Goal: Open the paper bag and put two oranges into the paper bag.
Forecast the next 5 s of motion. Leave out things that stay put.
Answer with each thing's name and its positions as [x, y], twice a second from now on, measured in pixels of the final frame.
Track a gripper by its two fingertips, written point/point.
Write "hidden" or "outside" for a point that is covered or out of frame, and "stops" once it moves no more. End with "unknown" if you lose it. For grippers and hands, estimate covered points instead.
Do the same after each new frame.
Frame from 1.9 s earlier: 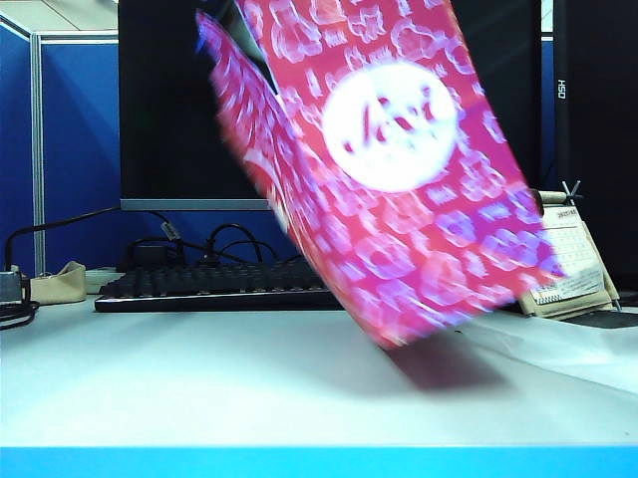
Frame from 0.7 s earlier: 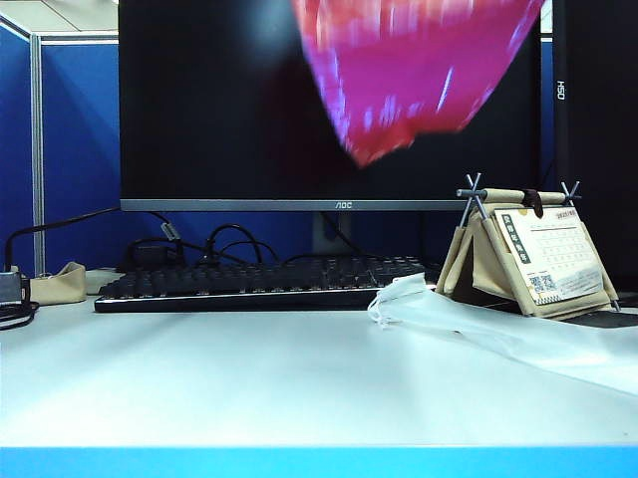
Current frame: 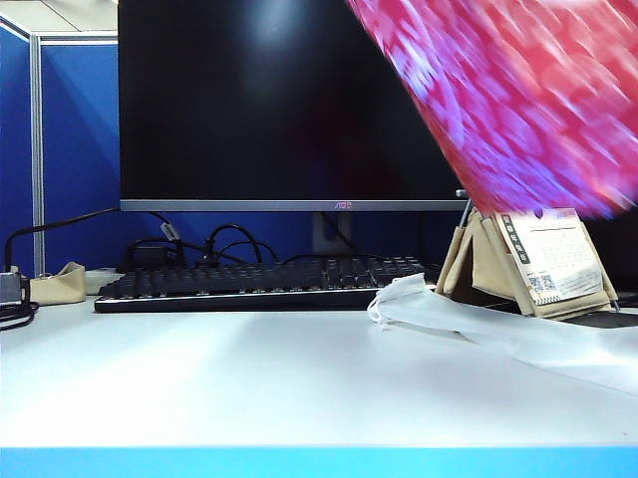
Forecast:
red patterned paper bag: [518, 40] [359, 55] [334, 116] [364, 180] [390, 189] [443, 171] [462, 178] [441, 185] [416, 167] [388, 161] [387, 171]

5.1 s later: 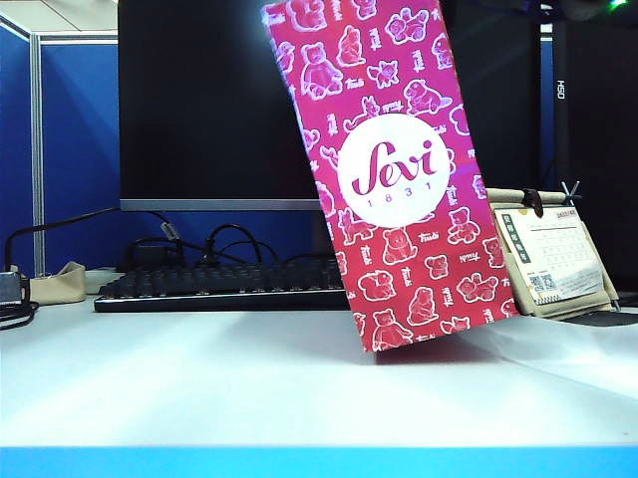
red patterned paper bag: [387, 173] [382, 181] [387, 183] [397, 185] [411, 187] [428, 188] [440, 191] stops
robot gripper: [384, 20]/[387, 26] [384, 27]/[387, 33] [394, 29]/[397, 35] [416, 30]/[419, 36] [442, 29]/[445, 35] [483, 23]/[489, 45] [514, 15]/[518, 36] outside outside outside outside

